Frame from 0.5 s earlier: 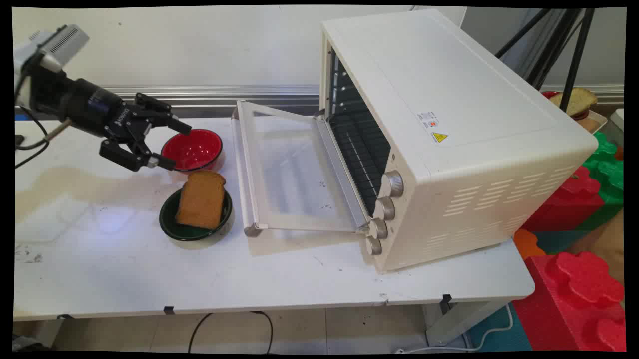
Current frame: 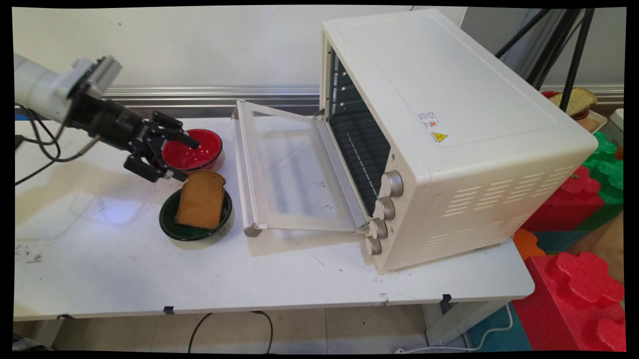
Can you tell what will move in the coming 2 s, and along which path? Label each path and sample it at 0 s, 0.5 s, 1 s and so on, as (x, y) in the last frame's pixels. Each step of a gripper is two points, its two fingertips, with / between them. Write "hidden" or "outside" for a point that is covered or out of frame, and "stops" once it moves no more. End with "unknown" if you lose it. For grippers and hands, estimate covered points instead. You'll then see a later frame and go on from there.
black robot gripper: (198, 145)/(186, 177) (211, 153)/(203, 183) (226, 159)/(221, 180) (237, 163)/(235, 169) (244, 153)/(242, 158)

